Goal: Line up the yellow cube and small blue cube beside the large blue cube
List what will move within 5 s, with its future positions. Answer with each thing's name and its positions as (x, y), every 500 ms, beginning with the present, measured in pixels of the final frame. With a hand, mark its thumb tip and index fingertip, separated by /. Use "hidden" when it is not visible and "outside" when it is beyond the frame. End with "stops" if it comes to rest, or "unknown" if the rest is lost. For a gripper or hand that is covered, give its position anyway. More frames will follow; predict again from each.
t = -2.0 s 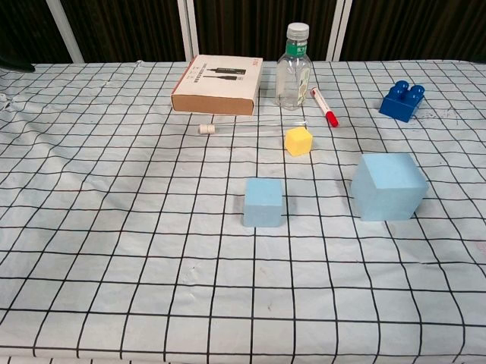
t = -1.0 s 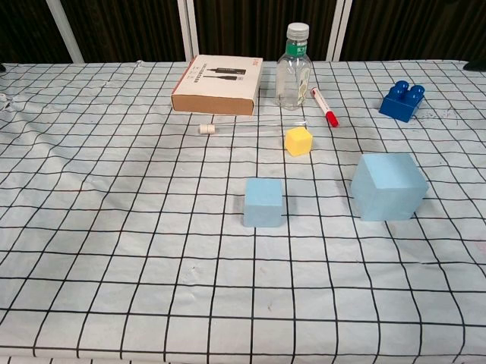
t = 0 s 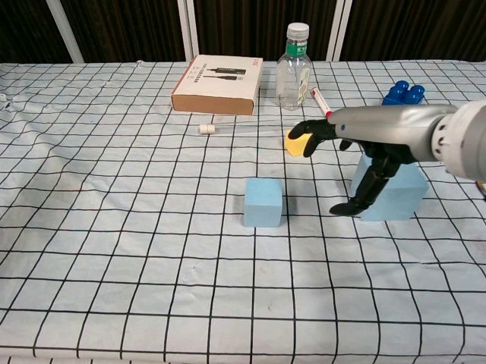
small light blue cube: (263, 202) (263, 202) (263, 202) (263, 202) (263, 202) (263, 202) (267, 195) (305, 175) (325, 177) (333, 186) (339, 189)
right robot hand: (332, 211)/(306, 155) (291, 215)/(283, 172) (272, 217)/(272, 179) (258, 214)/(261, 180) (247, 215)/(253, 180) (247, 213)/(254, 179) (251, 206)/(259, 171) (291, 187)/(293, 152) (312, 187)/(311, 154) (321, 196)/(319, 164) (328, 199)/(325, 167)

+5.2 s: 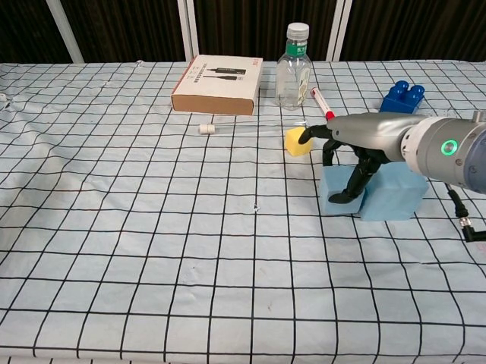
right robot hand: (330, 199)/(327, 168) (335, 200)/(332, 169) (335, 200)/(330, 170) (336, 203)/(324, 170) (324, 175)/(310, 134) (313, 125)/(300, 91) (311, 120)/(297, 95) (304, 139)/(293, 118) (300, 143)/(293, 126) stops

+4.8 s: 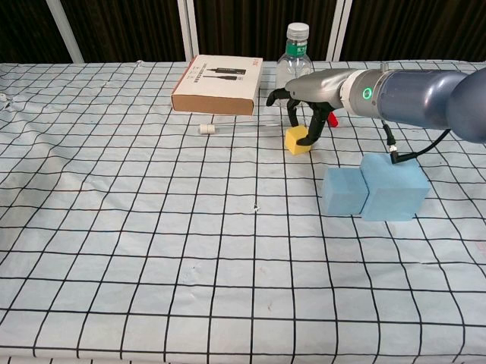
yellow cube: (298, 140) (300, 140) (296, 136) (293, 142) (311, 158) (290, 184) (295, 186) (299, 188) (304, 190) (306, 192) (308, 193)
right robot hand: (298, 143)/(295, 127) (298, 144)/(298, 128) (295, 137)/(295, 124) (291, 140)/(293, 127) (305, 161)/(312, 143) (283, 187)/(293, 168) (288, 190)/(298, 169) (293, 193)/(303, 173) (298, 195)/(308, 175) (302, 197)/(310, 177) (305, 199)/(311, 178)

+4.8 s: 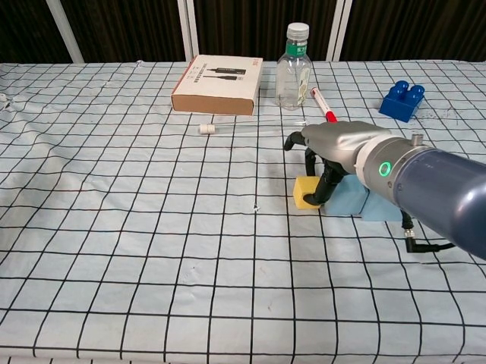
yellow cube: (308, 193) (308, 193) (307, 194) (307, 195) (307, 195) (307, 195) (310, 195) (315, 196) stops
right robot hand: (305, 198)/(311, 177) (305, 201)/(310, 178) (303, 202)/(305, 177) (297, 204)/(295, 175) (284, 216)/(277, 184) (288, 223)/(280, 192) (299, 223)/(292, 194) (307, 223)/(300, 195) (302, 218)/(284, 180) (344, 165)/(310, 99) (422, 97)/(391, 14)

